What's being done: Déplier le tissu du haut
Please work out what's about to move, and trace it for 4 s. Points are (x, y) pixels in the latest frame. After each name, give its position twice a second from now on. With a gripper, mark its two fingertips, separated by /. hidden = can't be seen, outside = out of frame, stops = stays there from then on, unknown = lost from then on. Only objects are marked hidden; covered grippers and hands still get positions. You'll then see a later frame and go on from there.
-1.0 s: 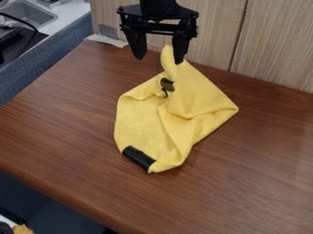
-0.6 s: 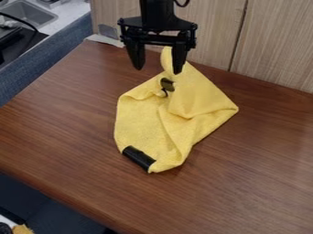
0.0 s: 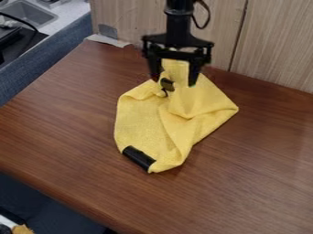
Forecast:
yellow cloth with black tape: (169, 115) (169, 115) (169, 115) (172, 111) (177, 106) (184, 102) stops
black robot gripper: (156, 82)/(191, 86) (167, 91)/(183, 93) (163, 92)/(172, 93) (200, 63)/(209, 64) (237, 55)/(246, 57) (268, 80)/(277, 82) (268, 98)/(279, 101) (259, 97)/(279, 103) (250, 87)/(285, 96)

